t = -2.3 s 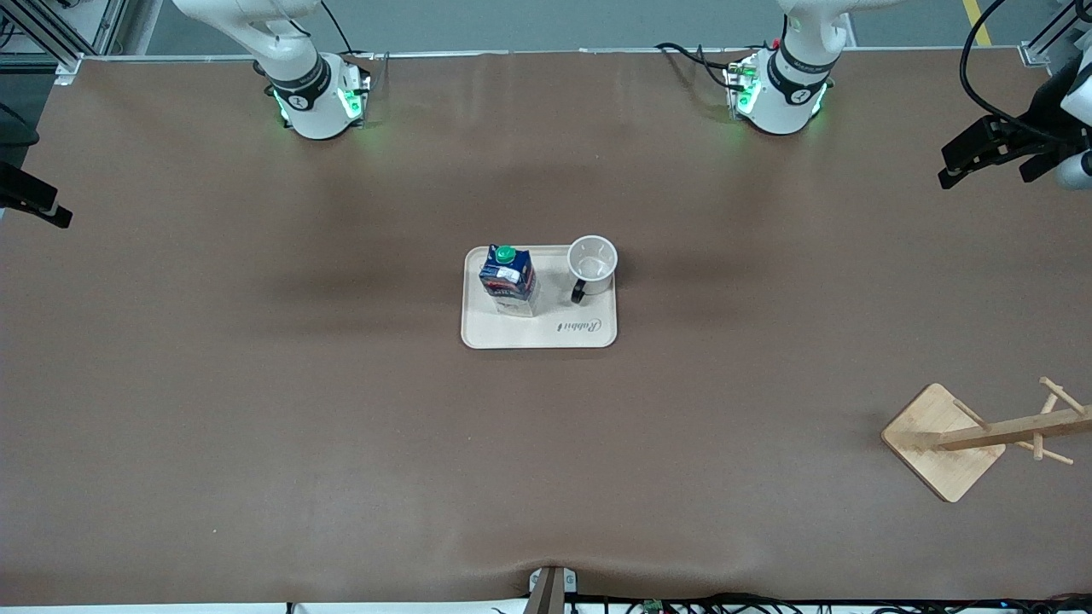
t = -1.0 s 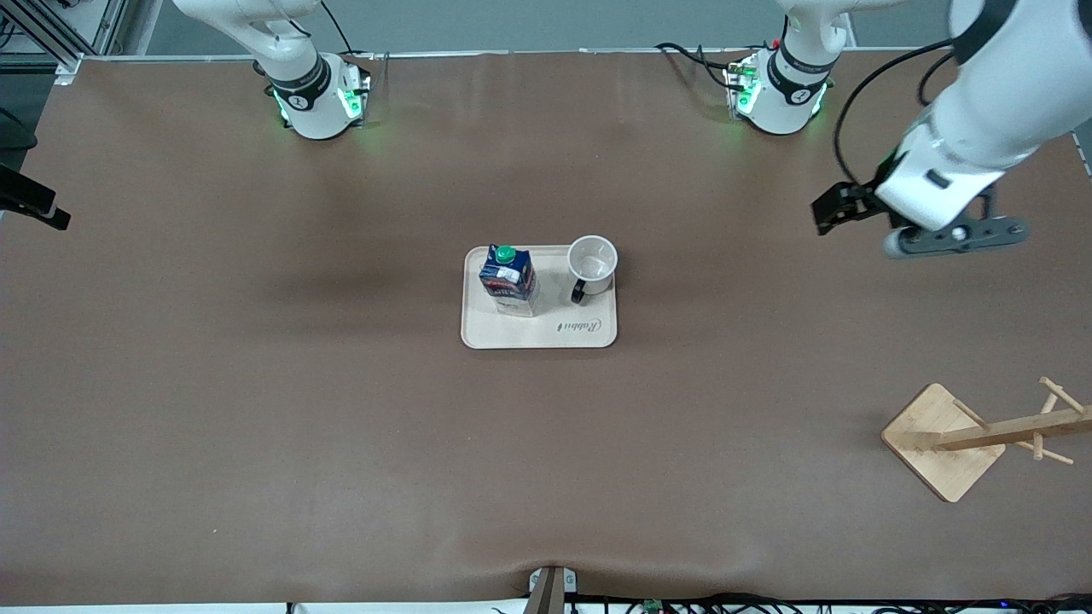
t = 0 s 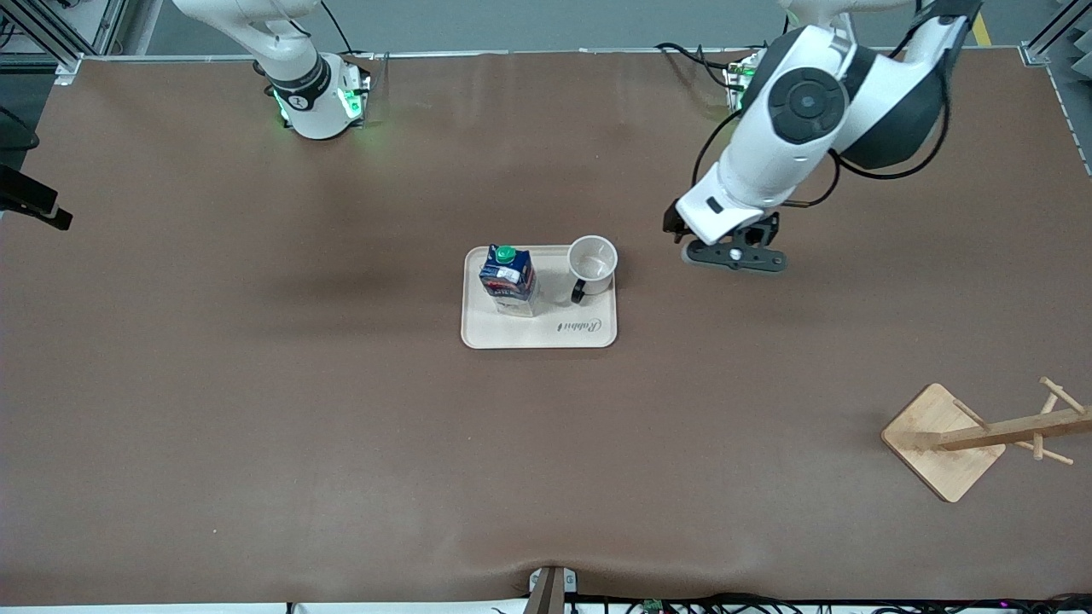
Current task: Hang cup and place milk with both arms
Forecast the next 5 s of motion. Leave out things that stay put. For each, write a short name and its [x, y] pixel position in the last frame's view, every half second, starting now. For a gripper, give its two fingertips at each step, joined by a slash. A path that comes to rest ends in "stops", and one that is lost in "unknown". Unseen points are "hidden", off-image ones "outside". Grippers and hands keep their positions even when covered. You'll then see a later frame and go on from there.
white smiley mug: [590, 268] [590, 268] [590, 268] [590, 268] [589, 271] [616, 283] [676, 300] [774, 308] [876, 312] [977, 316] [1012, 329]
robot's left gripper: [681, 238]/[737, 245] [639, 230]/[690, 240] [602, 243]/[647, 252] [595, 255]/[628, 261] [602, 265]/[612, 267] [611, 279]/[614, 280] [692, 289]/[696, 289] [848, 297]/[852, 297] [968, 294]/[973, 294] [1027, 305]/[1031, 305] [1058, 330]/[1062, 331]
robot's right gripper: outside/[67, 223] [1, 225]/[71, 227] [21, 239]/[88, 241] [54, 257]/[116, 260] [80, 252]/[136, 261] [152, 262]/[203, 274] [271, 252]/[322, 269] [381, 251]/[433, 265] [454, 263]/[503, 278] [478, 267]/[524, 283] [490, 269]/[524, 281]

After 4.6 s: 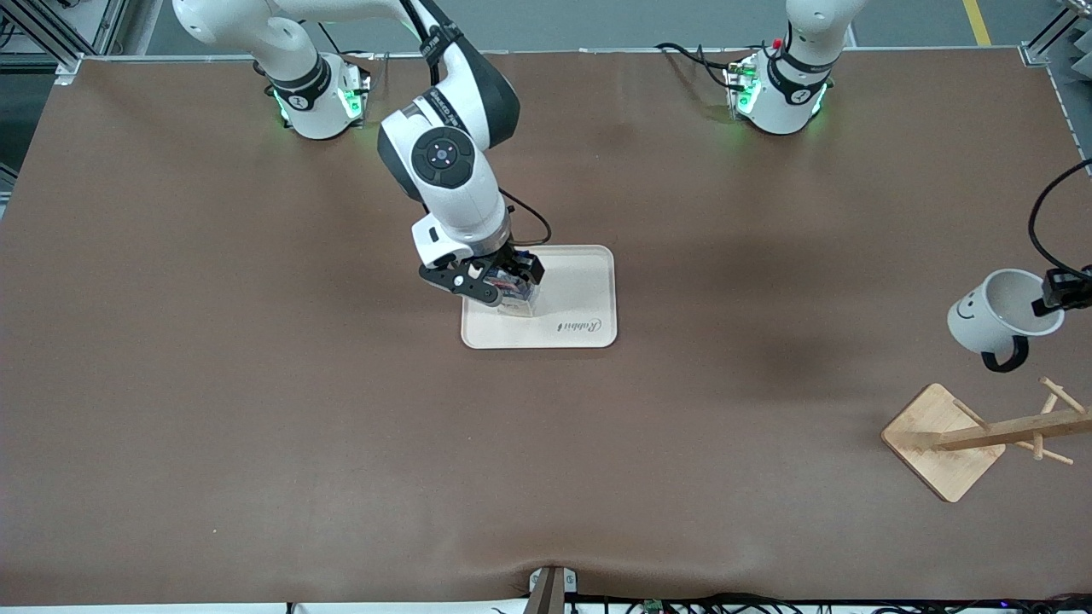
white smiley mug: [996, 317] [1016, 332] [1033, 345] [1034, 363] [1025, 387] [1022, 393] [1022, 394] [1017, 410] [1020, 403] stops
blue milk carton: [508, 280] [495, 280] [464, 279] [365, 279] [270, 282] [244, 282] [224, 283] [219, 279] stops
robot's left gripper: [1037, 310]/[1042, 310] [1060, 334]/[1064, 334] [1074, 339]/[1079, 340] [1079, 353]/[1083, 354] [1071, 356]/outside [1015, 339]/[1071, 337] [998, 320]/[1063, 312] [1003, 290]/[1074, 283] [974, 242]/[1054, 238] [958, 208]/[1034, 204] [941, 192]/[1014, 188]
robot's right gripper: [481, 266]/[527, 282] [489, 270]/[522, 282] [428, 271]/[459, 289] [321, 270]/[353, 288] [193, 279]/[228, 292] [171, 280]/[203, 289] [171, 278]/[200, 285] [164, 276]/[192, 284] [155, 270]/[196, 282] [150, 269]/[193, 282] [97, 261]/[145, 275]

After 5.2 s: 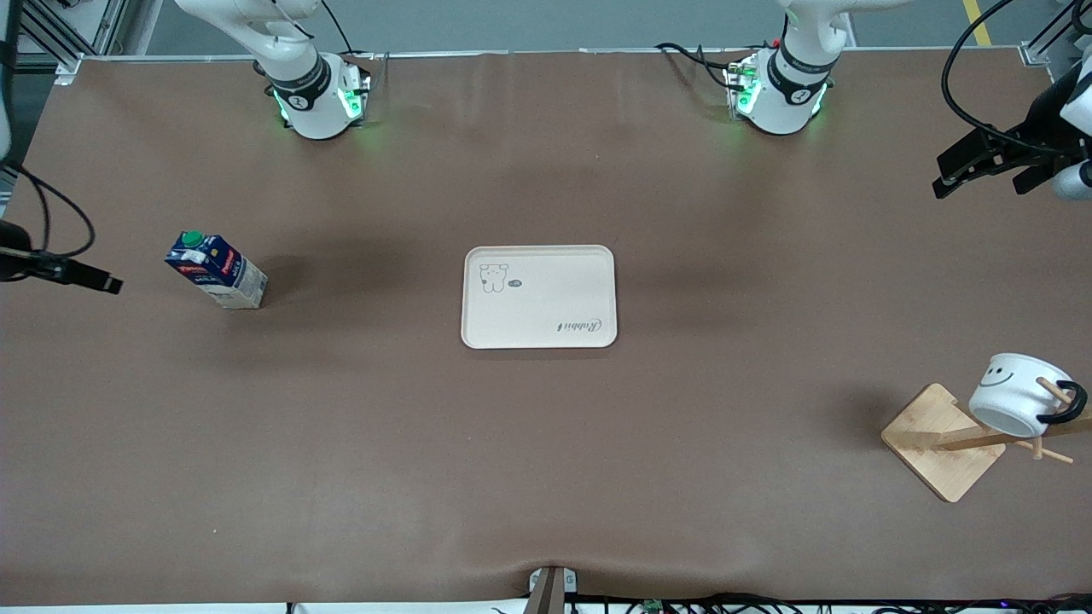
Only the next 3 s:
robot's right gripper: [66, 273]/[117, 287] outside/[60, 295] [1, 236]/[67, 244] [39, 187]/[100, 191] [21, 216]/[91, 220] stops

